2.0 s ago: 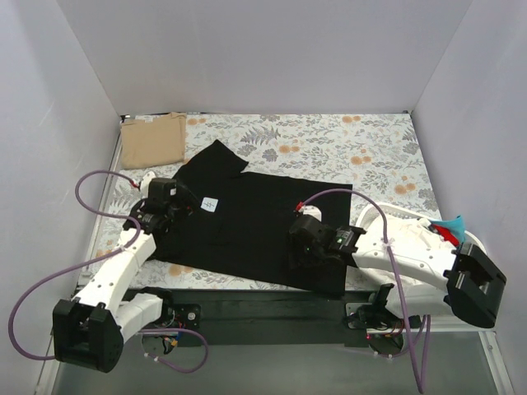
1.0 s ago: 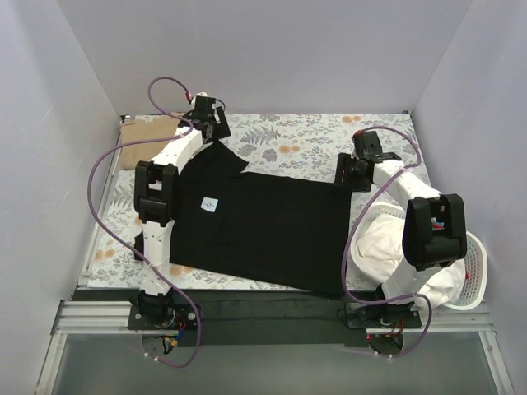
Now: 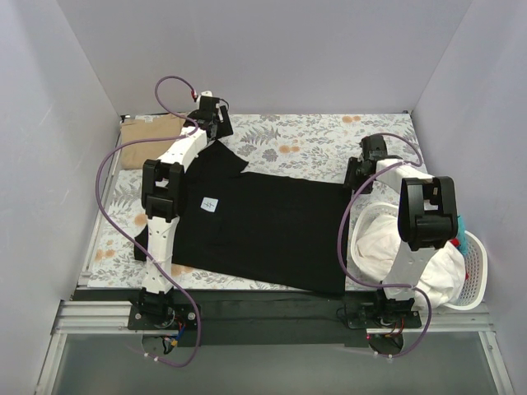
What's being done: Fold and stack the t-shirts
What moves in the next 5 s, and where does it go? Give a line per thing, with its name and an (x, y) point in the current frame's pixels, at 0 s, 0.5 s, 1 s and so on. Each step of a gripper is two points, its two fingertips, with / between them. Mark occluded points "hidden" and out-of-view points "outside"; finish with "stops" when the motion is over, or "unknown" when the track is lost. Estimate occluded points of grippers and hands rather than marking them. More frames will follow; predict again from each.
black t-shirt: (247, 221) (247, 221) (247, 221) (247, 221) (247, 221) (247, 221) (246, 221) (245, 222) (245, 230) (243, 237) (243, 238)
robot's left gripper: (212, 141)/(225, 125) (213, 141)/(226, 126) (218, 147)/(228, 136) (220, 141)/(224, 137) (219, 142)/(222, 138) (220, 140)/(220, 140) (209, 137)/(209, 137) (192, 153)/(192, 153) (177, 184)/(177, 184) (167, 198)/(167, 198) (161, 205)/(161, 205)
robot's right gripper: (344, 188)/(355, 191) (347, 185)/(352, 186) (348, 186)/(348, 186) (348, 186)/(348, 186) (348, 186)/(348, 186) (347, 186)/(347, 186) (349, 179)/(349, 179) (345, 197)/(345, 197) (348, 210)/(348, 210) (348, 220)/(348, 220) (346, 227)/(346, 227)

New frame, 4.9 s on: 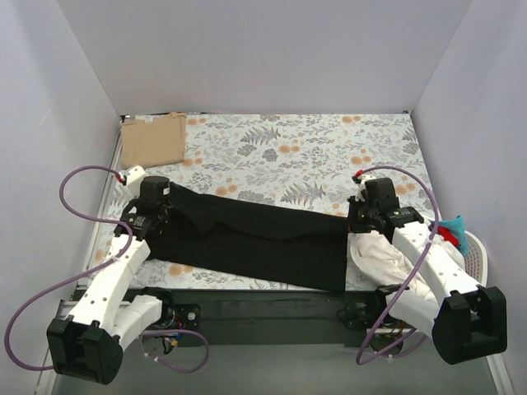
black t-shirt: (243, 238) (243, 239) (243, 239) (243, 239) (243, 239) (250, 238) (264, 235) (271, 233) (273, 232) (273, 229) (272, 214)
robot's left gripper: (163, 204)/(163, 204) (156, 215)/(160, 202) (157, 201)/(164, 179) (167, 197)/(175, 178) (181, 216)/(189, 198) (190, 204)/(198, 188) (224, 178)/(235, 165) (242, 171)/(255, 158) (227, 194)/(241, 178) (230, 191)/(242, 176) (242, 167)/(255, 154)
robot's right gripper: (346, 225)/(346, 225) (345, 231)/(345, 231) (340, 229)/(353, 228) (322, 228)/(335, 226) (297, 231)/(309, 229) (296, 235)/(307, 235) (300, 249)/(311, 249) (300, 248)/(312, 248) (309, 256)/(321, 255) (305, 265)/(316, 264) (293, 264)/(305, 263)

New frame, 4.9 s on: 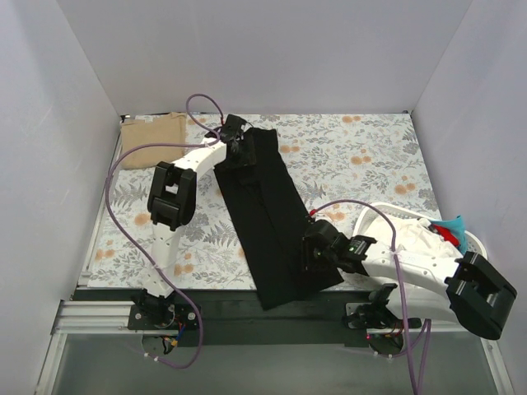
black t-shirt: (273, 220) (269, 198) stops
robot's left gripper: (238, 174)/(251, 161) (247, 155)/(261, 143) (252, 152)/(266, 141) (250, 142)/(265, 130) (236, 187)/(250, 172) (226, 245)/(239, 229) (224, 253)/(236, 237) (228, 267)/(236, 257) (231, 268)/(236, 262) (236, 266)/(236, 266) (236, 263)/(236, 263)
robot's right gripper: (297, 265)/(308, 265) (286, 261)/(297, 260) (278, 260)/(289, 259) (277, 247)/(289, 245) (304, 259)/(317, 257) (309, 265)/(322, 263) (307, 263)/(314, 262) (308, 263)/(310, 263) (308, 264)/(310, 263) (308, 264)/(310, 264) (311, 269)/(311, 269)

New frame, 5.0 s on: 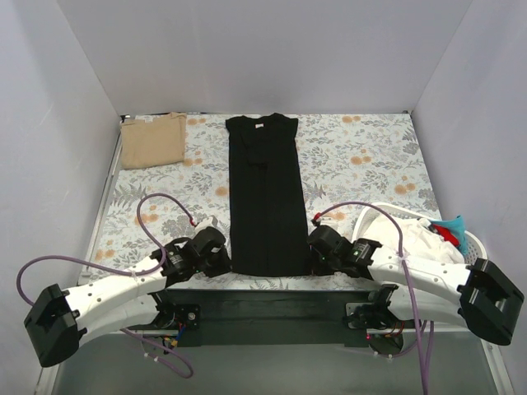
black t-shirt: (267, 197) (267, 195) (267, 185) (267, 176) (267, 171) stops
robot's left gripper: (236, 263)/(236, 263) (241, 251)/(241, 251) (246, 227)/(246, 227) (238, 198)/(238, 198) (236, 177)/(236, 177) (236, 172)/(236, 172) (231, 162)/(234, 149) (224, 193)/(228, 181) (223, 220)/(228, 207) (224, 221)/(228, 209) (228, 214)/(232, 204)
robot's right gripper: (311, 268)/(311, 268) (303, 253)/(303, 253) (301, 229)/(301, 229) (301, 196)/(301, 196) (302, 178)/(302, 178) (301, 174)/(301, 174) (295, 156)/(308, 157) (305, 186)/(317, 187) (302, 205)/(313, 206) (300, 211)/(309, 212) (302, 213)/(305, 214)

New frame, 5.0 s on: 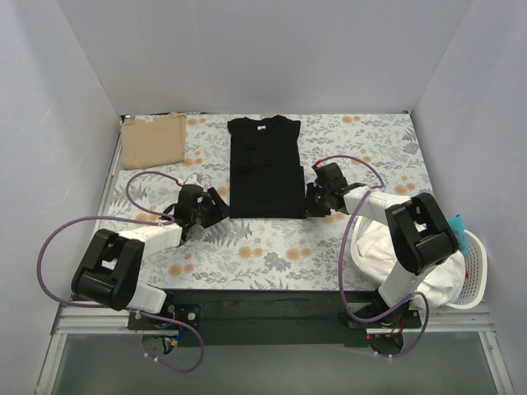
black t-shirt: (267, 167) (267, 167) (267, 167) (267, 171) (268, 181) (270, 196) (271, 206) (272, 203) (274, 200) (275, 197) (275, 195)
robot's left gripper: (226, 216)/(230, 205) (232, 212)/(235, 206) (234, 211)/(235, 210) (237, 209)/(237, 209) (233, 218)/(233, 218) (235, 233)/(235, 233) (234, 239)/(234, 239) (236, 227)/(236, 227) (244, 217)/(244, 217) (245, 200)/(245, 200) (237, 187)/(237, 187)
robot's right gripper: (302, 213)/(305, 214) (302, 213)/(305, 214) (303, 213)/(304, 214) (306, 215)/(306, 215) (312, 222)/(312, 222) (316, 238)/(316, 238) (321, 240)/(321, 240) (324, 217)/(324, 217) (325, 198)/(325, 198) (322, 176)/(322, 176) (313, 164)/(313, 164)

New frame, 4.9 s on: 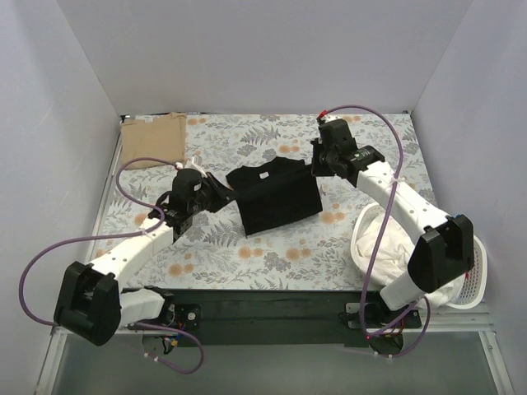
black t-shirt: (275, 195) (275, 193) (275, 191) (274, 189) (274, 189) (274, 189) (274, 189) (274, 189) (275, 189) (271, 185) (255, 177)
robot's left gripper: (238, 190)/(238, 190) (236, 181)/(236, 181) (236, 178)/(236, 178) (222, 154)/(225, 130) (221, 204)/(227, 181) (227, 211)/(232, 189) (236, 219)/(241, 197) (246, 207)/(250, 187) (253, 198)/(253, 198) (249, 187)/(250, 187) (228, 178)/(229, 178)
robot's right gripper: (315, 168)/(315, 168) (311, 160)/(311, 160) (306, 157)/(306, 157) (302, 122)/(321, 123) (293, 173)/(309, 171) (268, 200)/(283, 197) (268, 207)/(283, 205) (268, 207)/(283, 205) (268, 207)/(282, 205) (275, 206)/(293, 203) (294, 201)/(312, 198)

